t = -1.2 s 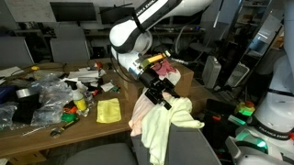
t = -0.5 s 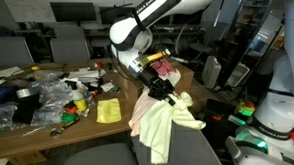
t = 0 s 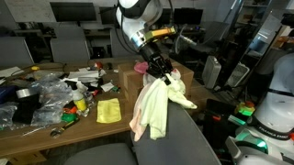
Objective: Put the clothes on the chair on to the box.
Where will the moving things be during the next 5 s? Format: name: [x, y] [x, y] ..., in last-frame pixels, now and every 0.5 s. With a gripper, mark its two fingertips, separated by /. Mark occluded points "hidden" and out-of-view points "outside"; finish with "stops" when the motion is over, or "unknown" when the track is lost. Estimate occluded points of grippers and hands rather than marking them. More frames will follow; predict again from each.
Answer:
pale green garment: [162, 101] [157, 81] [156, 62] [163, 46] [166, 34] [170, 23] [170, 18] [169, 20] [166, 35] [163, 49] [161, 59]
peach garment: [149, 107] [152, 96] [156, 84] [162, 71] [166, 61] [169, 52] [170, 46] [170, 48] [167, 57] [166, 64] [167, 66]
gripper: [172, 83]/[170, 84] [169, 60]/[166, 61] [168, 46]/[165, 47] [175, 30]/[172, 30] [181, 17]/[178, 17] [179, 7]/[176, 7] [178, 2]/[175, 2] [176, 6]/[173, 6] [173, 9]/[170, 9] [176, 8]/[165, 7] [179, 6]/[162, 5]

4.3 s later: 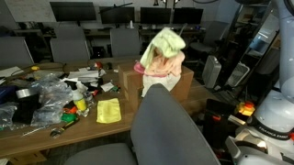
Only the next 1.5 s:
pale green garment: [163, 45] [162, 56] [160, 67] [160, 71]
peach garment: [165, 63] [166, 65] [167, 67] [168, 68]
gripper: [174, 9]/[167, 9] [178, 6]/[162, 5] [180, 7]/[163, 8] [172, 10]/[157, 15]

